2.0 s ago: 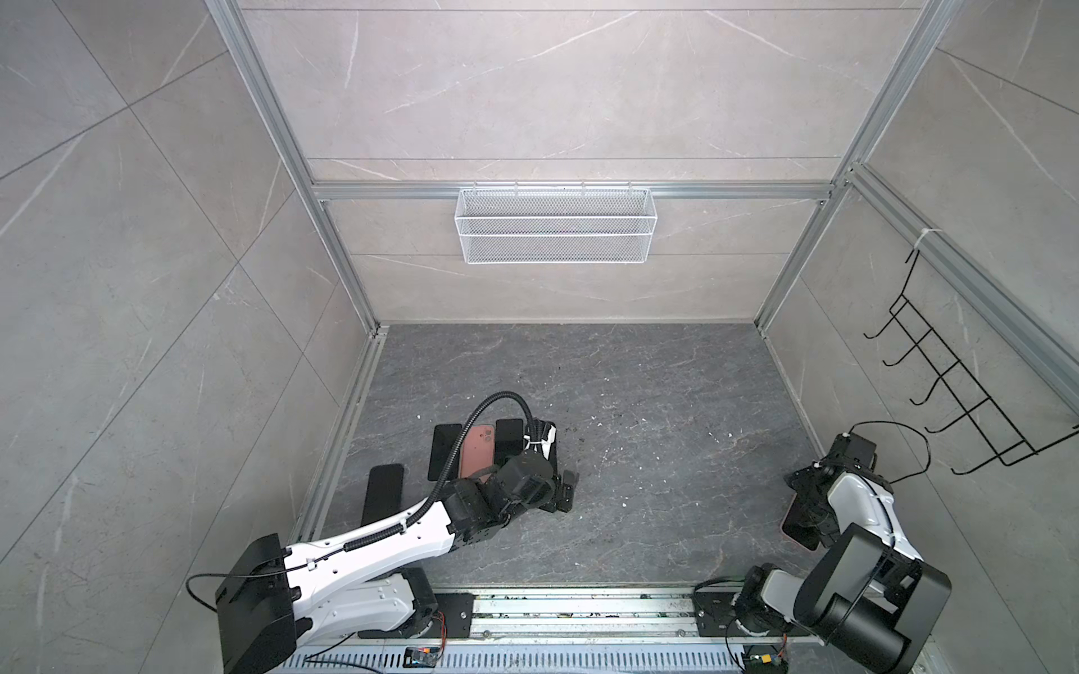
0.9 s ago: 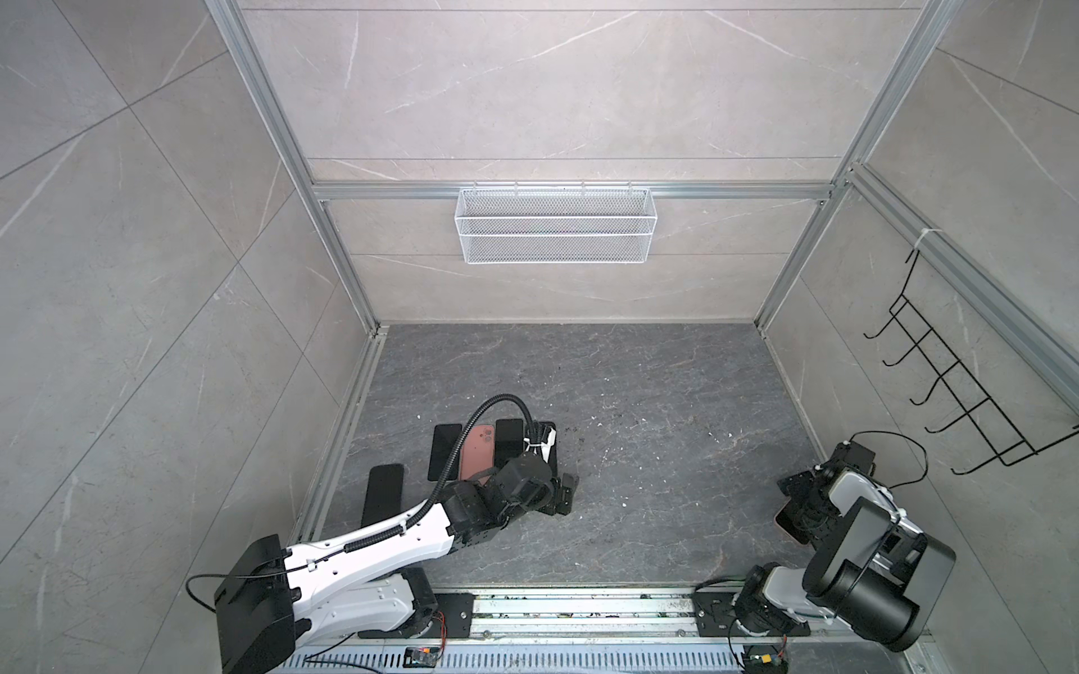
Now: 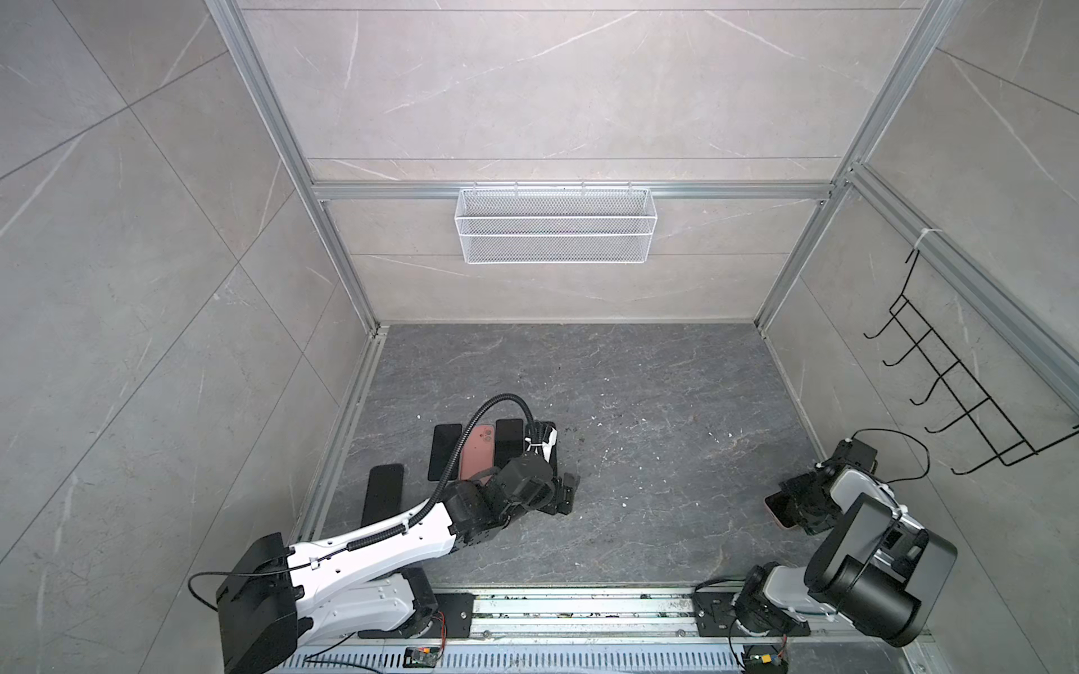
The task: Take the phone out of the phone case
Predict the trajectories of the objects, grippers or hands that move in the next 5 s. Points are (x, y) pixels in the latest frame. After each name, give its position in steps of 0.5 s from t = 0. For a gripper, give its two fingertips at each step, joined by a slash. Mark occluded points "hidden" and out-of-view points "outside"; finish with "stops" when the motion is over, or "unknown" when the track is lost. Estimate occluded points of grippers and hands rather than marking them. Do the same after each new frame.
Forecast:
phone in pink case: (794, 504) (783, 491) (777, 489) (777, 488) (776, 487) (760, 476) (722, 459) (704, 457) stops
robot's right gripper: (787, 495)/(803, 522) (777, 490)/(789, 511) (767, 478)/(786, 509) (765, 472)/(790, 507) (765, 477)/(788, 505) (754, 471)/(778, 498) (702, 465)/(715, 474) (683, 458)/(718, 482) (682, 451)/(718, 476) (681, 454)/(715, 474) (683, 462)/(714, 477)

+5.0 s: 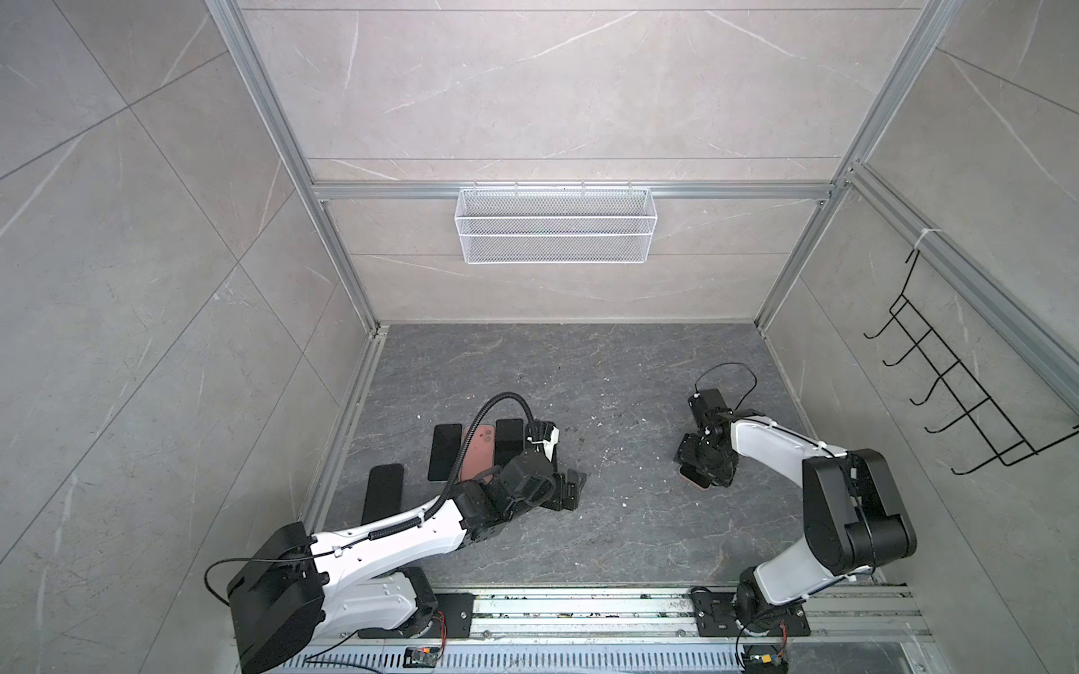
phone in pink case: (701, 462) (675, 462) (642, 462) (620, 464) (611, 463) (604, 459) (597, 455) (591, 438) (585, 420) (581, 407) (582, 407)
robot's left gripper: (547, 470)/(584, 477) (569, 462)/(604, 464) (587, 459)/(615, 453) (595, 457)/(615, 449) (603, 457)/(610, 454) (606, 453)/(608, 452) (587, 444)/(590, 442) (564, 431)/(566, 429) (551, 400)/(552, 398) (563, 404)/(563, 402) (564, 403)/(563, 401)
robot's right gripper: (684, 462)/(714, 477) (659, 467)/(690, 474) (627, 477)/(657, 476) (610, 486)/(638, 480) (604, 487)/(632, 481) (604, 485)/(631, 478) (599, 469)/(633, 457) (606, 451)/(638, 443) (612, 452)/(634, 451) (604, 442)/(612, 443) (596, 442)/(600, 442)

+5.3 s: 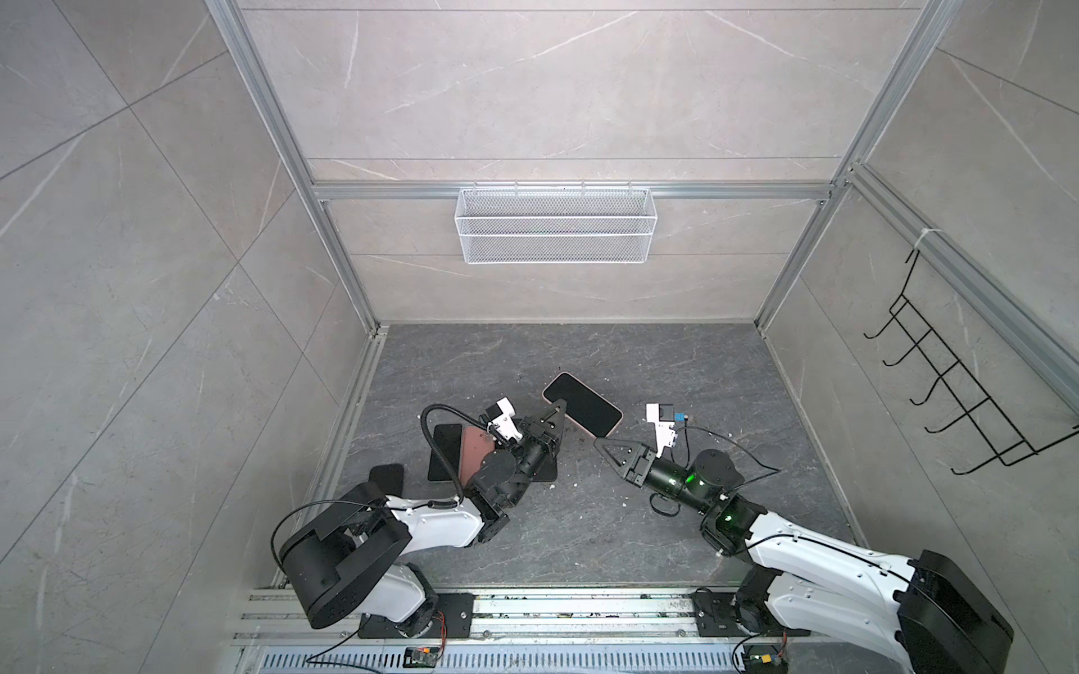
robot's left gripper: (564, 404)/(564, 402) (565, 404)/(565, 402) (566, 405)/(565, 402) (566, 405)/(566, 403) (567, 405)/(566, 403) (566, 409)/(566, 407) (562, 401)/(562, 398) (545, 394)/(545, 391) stops

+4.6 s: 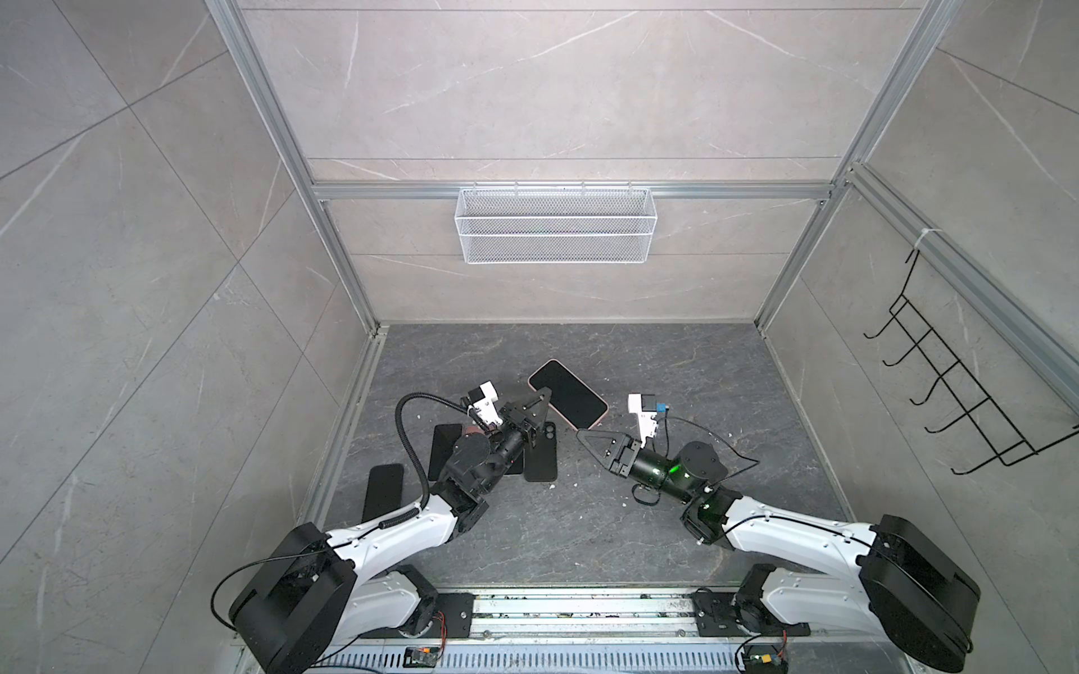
robot's right gripper: (578, 434)/(578, 434) (580, 438)/(581, 438) (607, 435)/(613, 432) (596, 442)/(609, 440) (601, 424)/(607, 424) (605, 422)/(611, 423) (600, 424)/(603, 425) (598, 425)/(599, 425) (596, 430)/(596, 429) (588, 425)/(590, 423) (589, 443)/(601, 436)

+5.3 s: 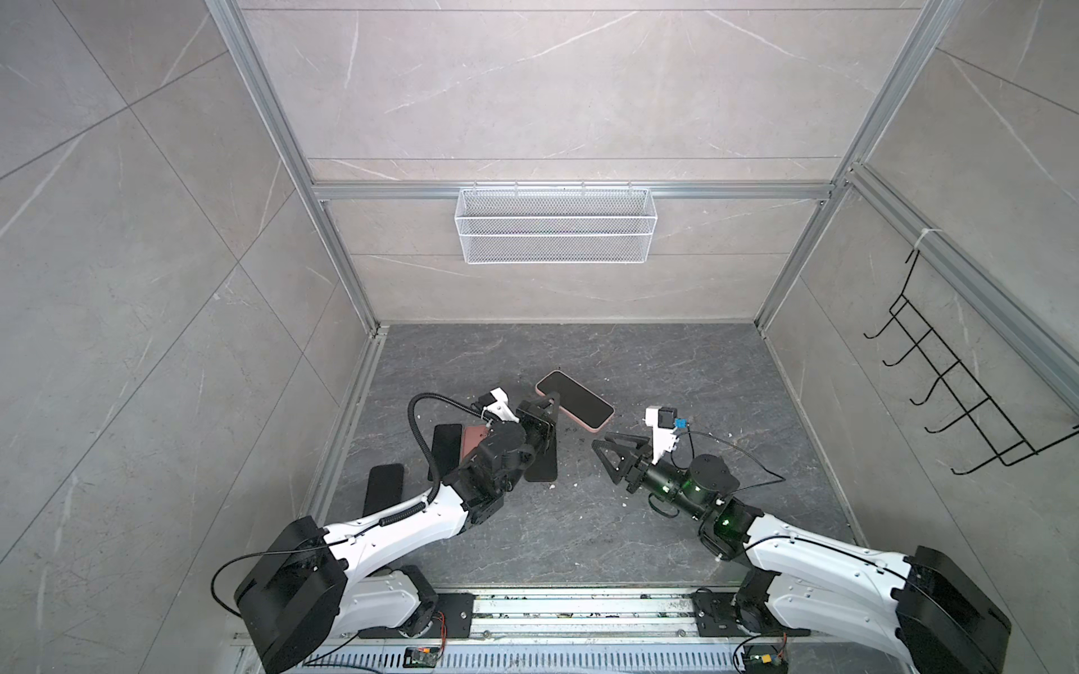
phone in pink case: (575, 401) (573, 402) (572, 399) (572, 398) (572, 397) (575, 397) (592, 396) (573, 381) (590, 387) (598, 390) (605, 397)
robot's left gripper: (556, 397)/(557, 394) (554, 400)/(555, 397) (554, 397)/(554, 394) (554, 397)/(554, 394) (555, 397)/(555, 394) (557, 400)/(557, 397) (572, 393)/(573, 390) (558, 379)/(558, 377) (571, 381)/(571, 379) (582, 390)/(583, 388) (586, 396)/(587, 393)
robot's right gripper: (593, 443)/(605, 435) (584, 433)/(588, 432) (585, 431)/(585, 431) (588, 427)/(589, 427) (589, 425)/(589, 425) (591, 429)/(591, 429) (598, 430)/(599, 430) (617, 435)/(628, 432) (614, 426)/(615, 427) (617, 413)/(616, 413) (619, 414)/(619, 414)

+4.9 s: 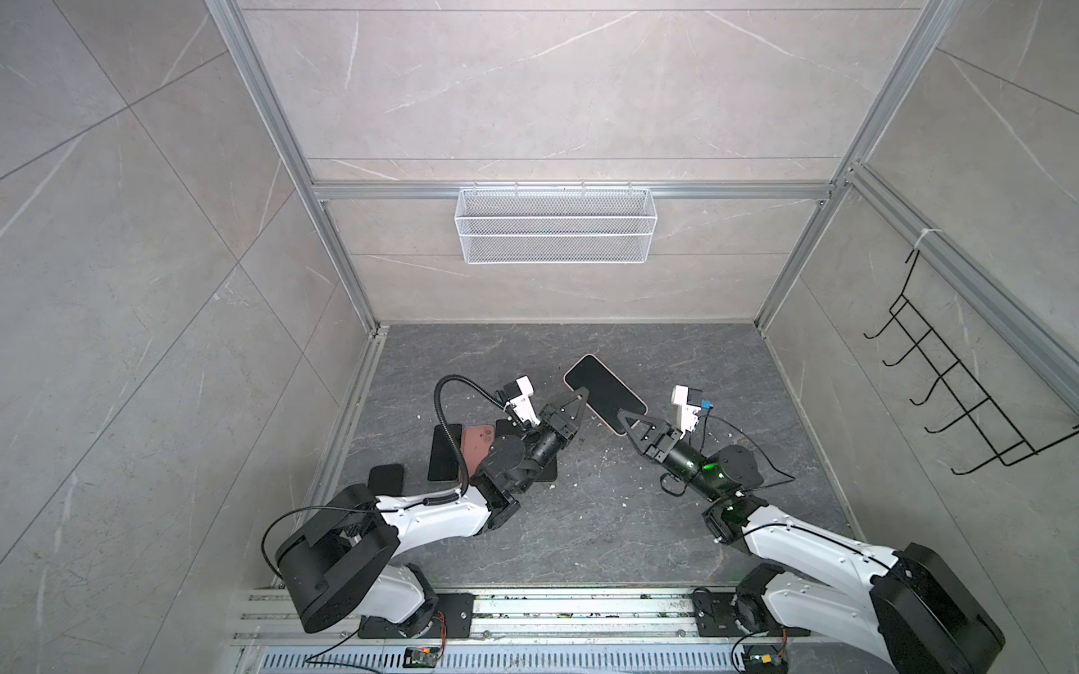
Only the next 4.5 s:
robot's left gripper: (587, 393)/(588, 391) (574, 412)/(577, 404) (585, 413)/(585, 410) (582, 408)/(582, 406) (581, 409)/(581, 406) (582, 409)/(582, 406) (583, 408)/(583, 405) (596, 410)/(596, 407) (587, 402)/(587, 399) (588, 404)/(588, 401)
robot's right gripper: (619, 413)/(618, 413) (620, 420)/(620, 421) (616, 427)/(616, 428) (626, 429)/(625, 432) (625, 434)/(624, 436) (624, 434)/(623, 436) (624, 435)/(624, 435) (621, 439)/(622, 439) (626, 443)/(628, 439) (622, 435)/(622, 435)

